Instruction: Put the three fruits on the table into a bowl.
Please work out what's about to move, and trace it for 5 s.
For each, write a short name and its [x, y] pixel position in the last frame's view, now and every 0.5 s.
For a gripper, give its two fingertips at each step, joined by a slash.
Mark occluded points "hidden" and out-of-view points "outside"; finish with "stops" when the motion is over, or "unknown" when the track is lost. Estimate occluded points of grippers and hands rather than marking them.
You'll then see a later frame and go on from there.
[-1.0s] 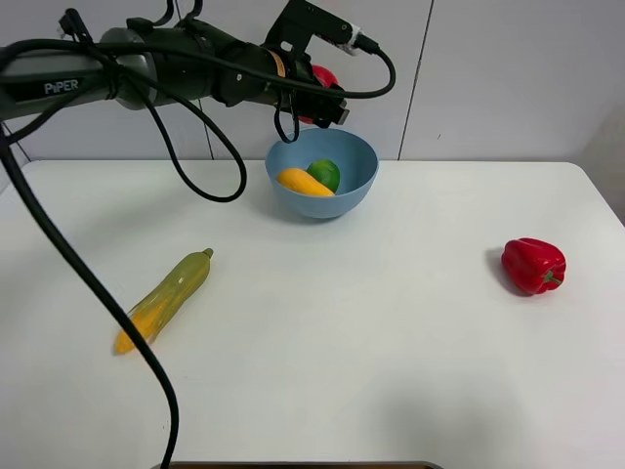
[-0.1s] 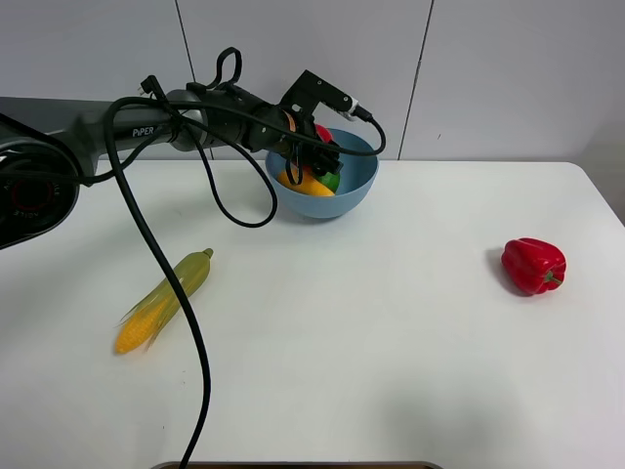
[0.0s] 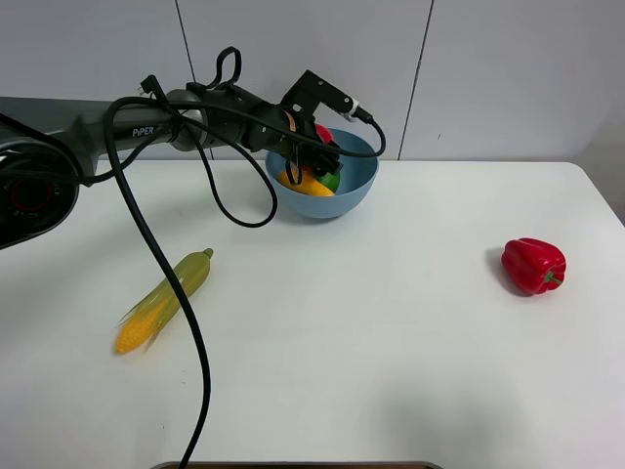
red apple: [311, 146] [313, 140] [298, 150] stops
black robot gripper: [331, 164]/[301, 145] [333, 164]/[298, 142] [326, 148]/[290, 127] [286, 63]/[254, 41] outside outside outside outside outside outside outside

